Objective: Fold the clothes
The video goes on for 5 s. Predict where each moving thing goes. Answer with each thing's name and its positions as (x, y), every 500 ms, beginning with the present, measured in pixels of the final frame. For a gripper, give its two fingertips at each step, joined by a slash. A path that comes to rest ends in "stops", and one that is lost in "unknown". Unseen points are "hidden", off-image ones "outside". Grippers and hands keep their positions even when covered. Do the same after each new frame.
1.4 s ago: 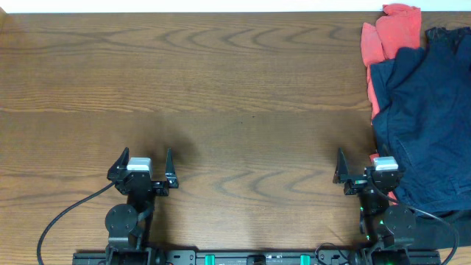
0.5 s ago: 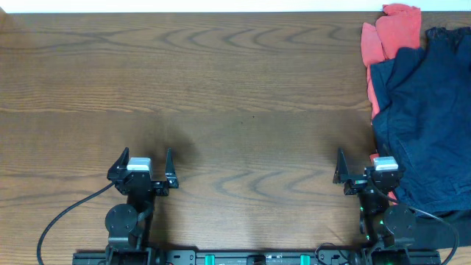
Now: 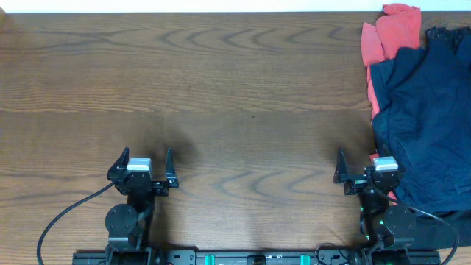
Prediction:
navy blue shorts: (428, 131) (428, 131) (428, 131) (428, 131) (428, 131) (428, 131) (428, 131) (427, 129) (417, 122) (379, 124) (355, 124)
robot's left gripper: (130, 150)/(169, 152) (130, 150)/(169, 152) (130, 151)/(169, 151) (132, 146)/(170, 144) (134, 144)/(172, 140) (140, 143)/(177, 141) (140, 143)/(177, 141) (140, 143)/(177, 141) (140, 143)/(177, 141) (140, 143)/(177, 141) (145, 143)/(181, 142)
robot's right gripper: (340, 149)/(381, 145) (340, 149)/(381, 145) (340, 148)/(381, 145) (356, 140)/(400, 143) (365, 120)/(407, 123) (378, 115)/(409, 117) (388, 114)/(406, 117) (404, 114)/(404, 114) (355, 101)/(355, 101) (274, 98)/(274, 98) (234, 101)/(265, 85)

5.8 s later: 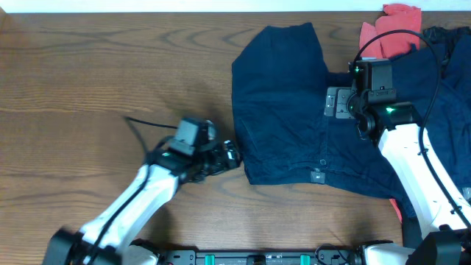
navy blue shorts: (318, 125) (296, 123) (248, 120) (216, 119) (216, 119) (213, 115) (205, 104) (199, 98) (199, 101) (197, 110) (196, 112)
robot's left gripper: (217, 168)/(245, 158) (256, 175)/(257, 174) (153, 120)/(157, 118) (156, 173)/(181, 150) (184, 211)/(212, 194) (204, 208)/(204, 208) (157, 163)/(159, 160) (146, 190)/(167, 165) (157, 171)/(158, 170) (167, 199)/(167, 198) (167, 201)/(168, 200)
robot's right gripper: (331, 97)/(369, 98) (331, 98)/(369, 99) (332, 100)/(370, 101) (331, 116)/(369, 117) (330, 127)/(369, 129) (330, 127)/(368, 128) (330, 126)/(368, 127) (330, 127)/(368, 128) (324, 132)/(361, 133) (308, 155)/(340, 160) (295, 154)/(319, 162)

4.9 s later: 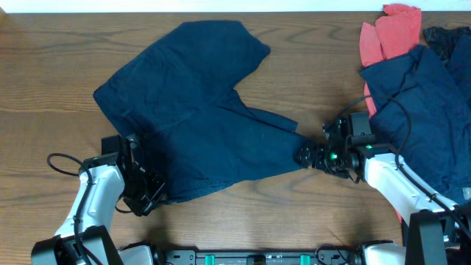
navy blue shorts: (194, 113) (203, 110) (213, 107) (221, 102) (223, 88) (222, 89) (216, 93) stops
robot's left gripper: (167, 200)/(168, 199) (168, 203)/(168, 202) (178, 198)/(179, 198) (186, 174)/(186, 174) (158, 134)/(159, 134) (149, 120)/(150, 120) (132, 110)/(137, 104) (138, 107)/(146, 101) (138, 117)/(148, 110) (143, 116)/(144, 115) (127, 127)/(128, 126)
robot's right gripper: (295, 157)/(321, 164) (304, 162)/(304, 162) (333, 109)/(333, 109) (345, 63)/(345, 63) (304, 18)/(304, 18) (276, 22)/(276, 22) (246, 20)/(276, 8) (294, 57)/(325, 55) (296, 75)/(327, 75) stops

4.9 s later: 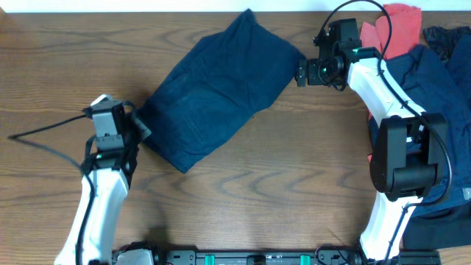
navy blue shorts: (218, 92) (218, 91) (218, 90) (215, 90) (236, 100) (259, 113) (269, 113) stops
robot's left gripper: (131, 123)/(131, 123) (144, 137)/(144, 136) (166, 131)/(167, 130) (173, 132)/(173, 131) (173, 138)/(174, 137) (171, 126)/(179, 121) (171, 95)/(182, 91) (189, 96)/(197, 93) (191, 93)/(201, 90) (196, 92)/(206, 89) (193, 105)/(193, 105)
robot's right gripper: (297, 76)/(327, 76) (296, 76)/(325, 76) (276, 75)/(300, 75) (259, 59)/(275, 58) (293, 84)/(293, 84) (320, 123)/(331, 125) (325, 88)/(360, 97) (327, 87)/(362, 95) (327, 85)/(361, 94) (327, 86)/(361, 94) (328, 80)/(362, 88)

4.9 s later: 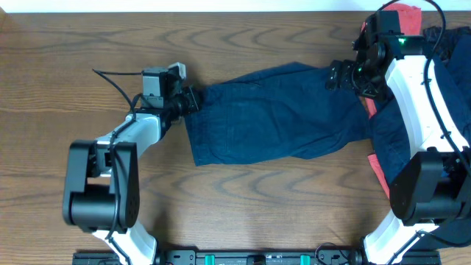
navy blue shorts: (274, 114) (257, 120) (256, 121) (257, 123) (255, 125) (244, 131) (241, 134) (241, 134) (241, 134) (242, 133) (247, 129)
robot's left gripper: (199, 98)/(200, 97) (173, 125)/(173, 125) (172, 131)/(172, 131) (177, 139)/(178, 138) (182, 168)/(183, 168) (172, 186)/(177, 183) (164, 196)/(180, 184) (168, 172)/(183, 160) (189, 176)/(205, 167) (178, 182)/(199, 172) (167, 132)/(186, 123)
robot's right gripper: (327, 84)/(361, 92) (323, 61)/(353, 65) (296, 50)/(320, 47) (297, 54)/(297, 54) (292, 27)/(292, 27) (260, 39)/(260, 39) (271, 51)/(290, 43) (308, 69)/(327, 65) (294, 83)/(313, 78) (305, 88)/(305, 88) (331, 112)/(331, 112)

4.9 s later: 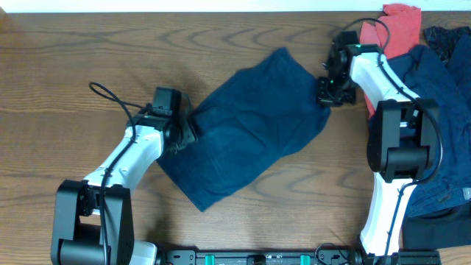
navy blue shorts: (246, 130) (251, 125) (258, 123) (260, 122) (257, 124) (242, 117) (228, 114) (220, 112) (220, 107) (220, 102) (228, 105)
robot's left gripper: (171, 143)/(190, 134) (162, 135)/(182, 125) (166, 163)/(193, 144) (183, 167)/(199, 153) (183, 156)/(184, 156) (177, 114)/(178, 114) (175, 100)/(176, 99) (174, 101)/(175, 100) (166, 98)/(167, 97) (168, 84)/(169, 83) (213, 79)/(214, 79)
robot's right gripper: (326, 107)/(326, 107) (334, 114)/(334, 114) (334, 94)/(358, 104) (336, 89)/(359, 98) (308, 94)/(308, 94) (248, 113)/(248, 113) (213, 138)/(213, 138) (219, 131)/(219, 131) (284, 91)/(285, 90) (283, 113)/(284, 113) (271, 121)/(271, 121)

